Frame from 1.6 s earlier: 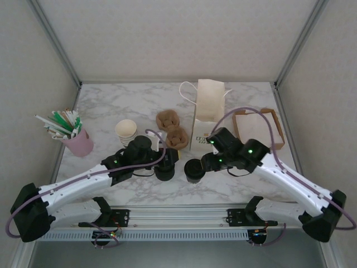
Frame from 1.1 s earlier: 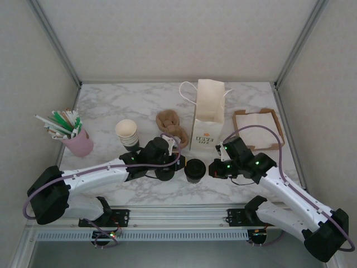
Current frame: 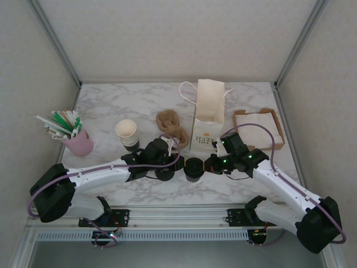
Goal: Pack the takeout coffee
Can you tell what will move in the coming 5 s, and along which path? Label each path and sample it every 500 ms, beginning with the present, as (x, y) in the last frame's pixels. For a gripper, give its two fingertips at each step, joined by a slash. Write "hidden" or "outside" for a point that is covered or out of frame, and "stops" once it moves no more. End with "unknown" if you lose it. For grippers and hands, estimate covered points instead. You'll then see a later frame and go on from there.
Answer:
robot's left gripper: (184, 162)/(185, 162) (183, 162)/(185, 162) (180, 164)/(183, 164) (181, 161)/(183, 161) (182, 163)/(184, 162) (182, 165)/(184, 164) (179, 165)/(183, 165) (175, 158)/(178, 158) (177, 160)/(179, 159) (179, 160)/(181, 160) (180, 162)/(182, 161)

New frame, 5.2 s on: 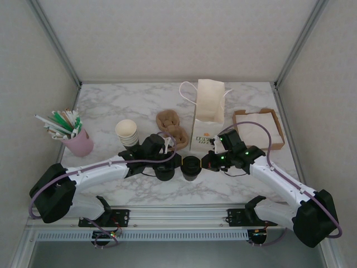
robot's left gripper: (180, 162)/(182, 161) (180, 162)/(182, 161) (174, 154)/(181, 153) (156, 151)/(169, 149) (138, 155)/(150, 154) (135, 154)/(149, 151) (148, 147)/(165, 144) (161, 141)/(170, 139) (178, 135)/(185, 134) (188, 132)/(194, 131) (201, 137)/(207, 136)
robot's right gripper: (201, 166)/(201, 166) (202, 166)/(202, 166) (207, 162)/(212, 163) (217, 170)/(230, 172) (228, 181)/(244, 182) (224, 178)/(241, 181) (212, 164)/(232, 167) (211, 152)/(231, 153) (216, 148)/(238, 149) (221, 149)/(244, 150) (224, 143)/(246, 143)

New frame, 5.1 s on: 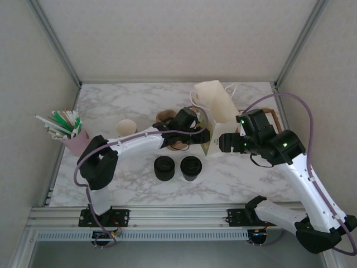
paper bag with handles: (215, 117) (215, 118) (215, 118) (214, 118) (215, 119) (220, 123) (225, 127) (230, 128) (232, 129) stops
robot's left gripper: (203, 138)/(209, 137) (199, 136)/(205, 135) (182, 129)/(188, 128) (179, 130)/(184, 129) (178, 130)/(184, 129) (178, 131)/(183, 129) (178, 131)/(183, 130) (191, 128)/(196, 127) (201, 125)/(205, 124) (193, 121)/(199, 120) (160, 116)/(176, 113)
robot's right gripper: (224, 142)/(245, 141) (218, 124)/(227, 123) (215, 115)/(221, 114) (215, 117)/(218, 116) (217, 120)/(217, 120) (227, 126)/(227, 126) (236, 132)/(236, 132) (235, 131)/(235, 131) (232, 133)/(233, 132) (226, 133)/(240, 130) (230, 133)/(255, 130)

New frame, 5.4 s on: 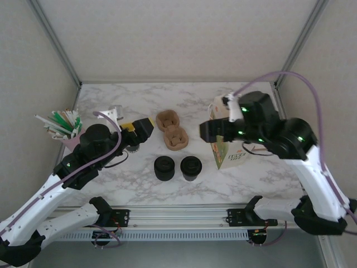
robot's left gripper: (135, 123)/(151, 119) (117, 134)/(133, 129) (127, 135)/(144, 130) (134, 128)/(142, 124) (137, 122)/(144, 119) (138, 121)/(145, 118) (139, 121)/(145, 118) (139, 121)/(145, 118) (139, 120)/(144, 117) (139, 119)/(144, 116) (141, 109)/(145, 106)
robot's right gripper: (202, 128)/(224, 124) (161, 123)/(183, 115) (164, 122)/(179, 117) (167, 127)/(176, 125) (167, 128)/(176, 125) (167, 129)/(176, 127) (169, 127)/(177, 125) stops

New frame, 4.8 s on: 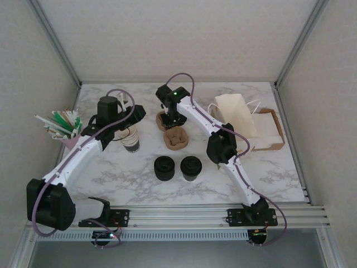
stack of paper cups: (128, 136) (128, 135) (127, 136) (126, 143) (126, 149) (129, 151) (131, 151) (131, 152) (131, 152) (135, 147) (141, 140)
robot's left gripper: (139, 112)/(144, 110) (145, 110)/(148, 108) (149, 112)/(150, 111) (140, 117)/(143, 115) (115, 127)/(132, 118) (121, 151)/(138, 142) (121, 153)/(139, 144) (118, 163)/(132, 150) (120, 173)/(131, 160) (119, 167)/(130, 154) (121, 161)/(130, 151)
robot's right gripper: (169, 128)/(175, 127) (170, 126)/(175, 125) (169, 127)/(174, 125) (169, 128)/(175, 126) (167, 129)/(176, 126) (162, 123)/(176, 119) (141, 129)/(152, 128) (137, 135)/(147, 135) (136, 141)/(140, 140) (136, 136)/(137, 136) (140, 136)/(140, 135)

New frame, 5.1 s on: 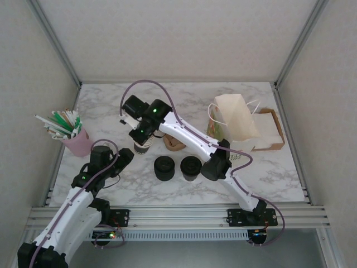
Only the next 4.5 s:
stack of paper cups: (142, 139) (140, 139) (138, 139) (137, 140) (137, 140) (137, 140) (136, 138) (136, 137) (130, 135) (126, 133)
robot's left gripper: (122, 163)/(130, 153) (123, 164)/(131, 155) (124, 163)/(131, 155) (133, 164)/(137, 161) (150, 153)/(151, 153) (156, 149)/(157, 149) (153, 147)/(153, 147) (152, 147)/(152, 147) (145, 146)/(145, 146) (135, 142)/(135, 142)
robot's right gripper: (139, 137)/(140, 137) (136, 139)/(138, 137) (132, 141)/(138, 134) (127, 139)/(140, 125) (145, 126)/(161, 116) (160, 120)/(178, 113) (163, 118)/(181, 113) (165, 117)/(182, 112) (165, 119)/(182, 114) (166, 120)/(182, 115)

